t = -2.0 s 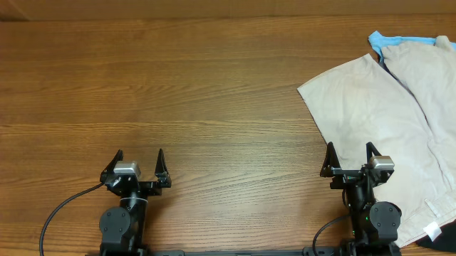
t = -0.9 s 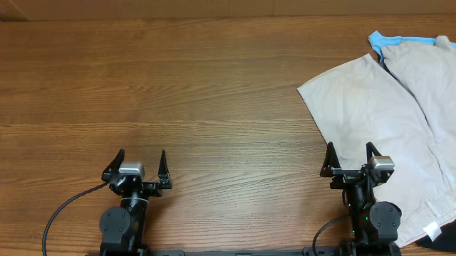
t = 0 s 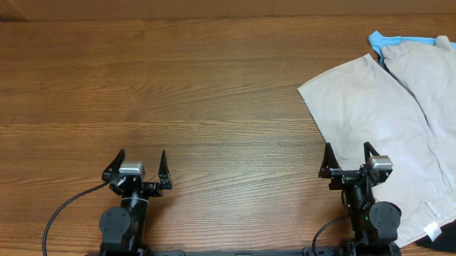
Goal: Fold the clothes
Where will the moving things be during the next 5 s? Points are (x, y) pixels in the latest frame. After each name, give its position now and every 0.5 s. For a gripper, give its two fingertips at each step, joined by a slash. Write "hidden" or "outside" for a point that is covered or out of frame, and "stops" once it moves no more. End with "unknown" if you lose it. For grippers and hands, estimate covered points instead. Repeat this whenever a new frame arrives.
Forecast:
beige shorts: (400, 129) (400, 129) (400, 129) (400, 129) (400, 129) (400, 131) (345, 117) (331, 113) (331, 113) (331, 113) (287, 120)
robot's left gripper: (125, 151)/(163, 152) (122, 155)/(161, 156) (132, 139)/(169, 140) (140, 143)/(174, 140) (143, 141)/(177, 139) (143, 141)/(177, 139) (143, 141)/(177, 139) (164, 139)/(194, 136) (222, 160)/(251, 156) (267, 177)/(287, 170) (249, 178)/(250, 178)
robot's right gripper: (328, 144)/(365, 143) (329, 136)/(367, 135) (312, 104)/(345, 107) (298, 112)/(326, 110) (312, 115)/(318, 114) (318, 110)/(318, 110) (213, 58)/(224, 51) (270, 70)/(310, 65) (338, 84)/(378, 97) (352, 87)/(391, 103) (358, 89)/(397, 107)

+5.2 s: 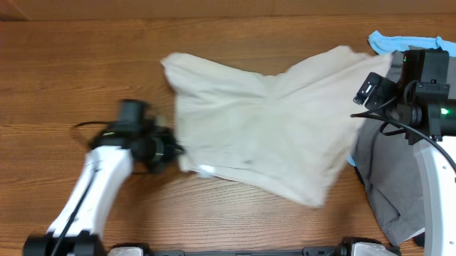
beige shorts: (269, 123) (207, 123) (204, 124) (204, 124) (203, 124) (204, 112) (190, 100) (177, 99) (177, 101) (179, 104) (190, 116)
robot's left gripper: (186, 153)/(186, 153) (125, 163)/(126, 162) (122, 172)/(122, 172) (124, 172)/(124, 172) (125, 172)/(125, 172) (114, 134)/(114, 134) (90, 107)/(90, 107) (45, 83)/(72, 59) (131, 149)/(158, 130) (144, 176)/(173, 159) (142, 185)/(163, 173)
robot's right gripper: (363, 91)/(402, 110) (318, 82)/(346, 86) (214, 68)/(238, 53) (190, 79)/(209, 63) (187, 94)/(199, 81) (218, 74)/(219, 74) (253, 61)/(270, 63) (295, 85)/(314, 90) (280, 110)/(299, 113) (292, 141)/(293, 141) (299, 166)/(299, 166)

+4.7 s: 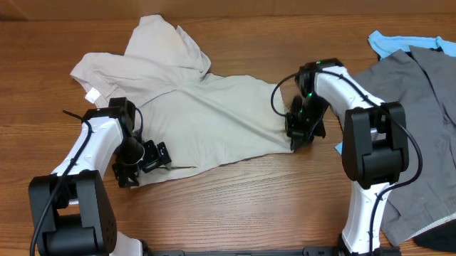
beige shorts: (182, 110) (196, 121) (204, 127) (204, 127) (204, 127) (204, 127) (204, 127) (230, 123) (238, 122) stops
robot's left gripper: (139, 184)/(169, 167) (142, 187)/(163, 175) (140, 186)/(164, 173) (141, 182)/(165, 169) (142, 180)/(165, 167) (142, 180)/(165, 167) (142, 180)/(165, 167) stops
robot's right gripper: (294, 150)/(294, 150) (305, 178)/(305, 178) (290, 154)/(312, 161) (256, 83)/(275, 85) (228, 76)/(242, 76) (236, 73)/(248, 75) (234, 78)/(237, 79) (268, 68)/(268, 68) (277, 70)/(289, 72) (298, 46)/(311, 53) (264, 63)/(276, 68)

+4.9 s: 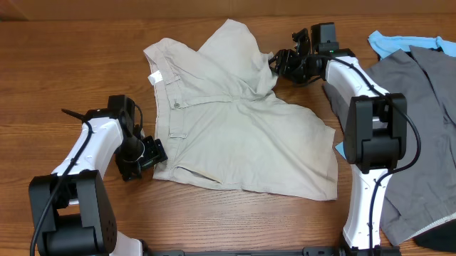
beige shorts: (238, 122) (243, 121) (249, 120) (253, 119) (253, 119) (237, 133) (207, 151) (207, 151) (221, 147) (232, 143) (232, 143)
robot's left gripper: (142, 176)/(165, 163) (142, 177)/(165, 164) (142, 175)/(165, 162) (145, 168)/(166, 155) (152, 161)/(174, 148) (167, 176)/(168, 176) (109, 191)/(125, 174) (114, 158)/(137, 136) (137, 124)/(161, 113) (154, 111)/(173, 103) (172, 107)/(190, 102)
robot's right gripper: (267, 66)/(279, 71) (249, 61)/(254, 63) (298, 68)/(298, 68) (316, 75)/(325, 78) (324, 76)/(349, 86) (329, 90)/(354, 101) (296, 109)/(319, 117) (278, 86)/(295, 94) (302, 90)/(302, 90) (317, 100)/(327, 107) (320, 107)/(332, 114)

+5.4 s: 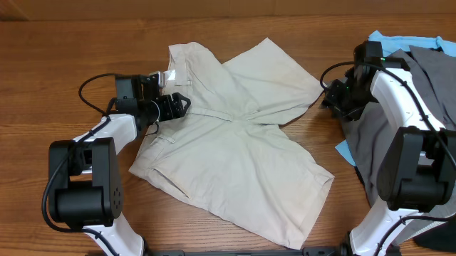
beige shorts: (232, 143) (227, 144) (223, 146) (219, 147) (217, 148) (217, 148) (216, 148) (211, 148) (205, 147) stops
robot's left gripper: (171, 106)/(189, 102) (180, 109)/(192, 106) (168, 111)/(168, 111) (150, 134)/(150, 134) (149, 134)/(149, 134) (149, 134)/(149, 134) (145, 136)/(145, 136) (138, 137)/(138, 136) (131, 135)/(131, 134) (114, 146)/(138, 123) (122, 146)/(151, 126)
robot's right gripper: (320, 108)/(332, 115) (320, 108)/(332, 115) (319, 99)/(333, 107) (314, 78)/(316, 78) (300, 88)/(301, 88) (296, 98)/(298, 99) (308, 98)/(310, 98) (328, 98)/(329, 98) (322, 110)/(323, 110) (338, 104)/(349, 110) (307, 118)/(322, 122)

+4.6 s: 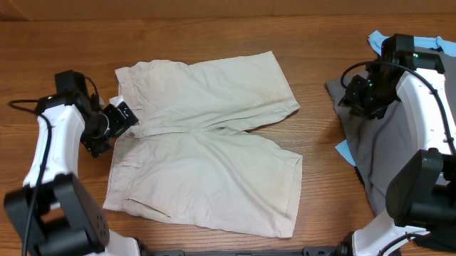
beige shorts: (203, 146) (203, 146) (205, 137) (207, 127) (208, 119) stops
robot's left gripper: (112, 147)/(137, 123) (132, 147)/(162, 130) (147, 173)/(175, 158) (144, 146)/(172, 132) (142, 154)/(172, 140) (109, 173)/(137, 148) (98, 188)/(118, 159) (104, 188)/(120, 162) (113, 171)/(113, 170) (120, 177)/(121, 176) (122, 179)/(123, 178)
robot's right gripper: (339, 105)/(350, 112) (296, 127)/(311, 130) (272, 169)/(287, 170) (270, 138)/(287, 139) (282, 130)/(311, 133) (296, 121)/(333, 130) (309, 116)/(346, 132) (309, 116)/(346, 133) (310, 119)/(346, 136) (288, 148)/(319, 169) (275, 182)/(297, 207)

